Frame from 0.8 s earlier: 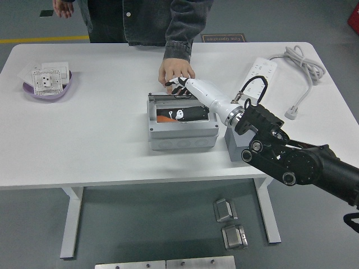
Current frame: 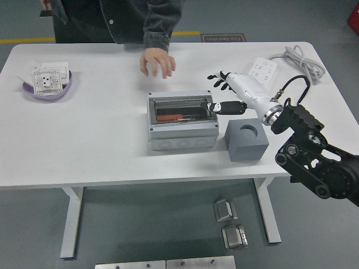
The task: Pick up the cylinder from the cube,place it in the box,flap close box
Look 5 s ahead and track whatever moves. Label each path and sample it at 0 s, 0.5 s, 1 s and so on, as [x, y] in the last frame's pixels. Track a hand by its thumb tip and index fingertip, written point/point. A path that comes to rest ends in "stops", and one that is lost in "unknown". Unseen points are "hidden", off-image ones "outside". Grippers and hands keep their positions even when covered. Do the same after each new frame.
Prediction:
white and black robot hand: [201, 105]/[208, 78] [261, 82]/[274, 66] [309, 75]/[317, 66] [311, 79]/[320, 69] [313, 78]/[322, 68] [317, 78]/[326, 69] [321, 77]/[330, 68] [326, 77]/[336, 69] [329, 78]/[339, 69] [330, 78]/[340, 70] [332, 78]/[342, 70]

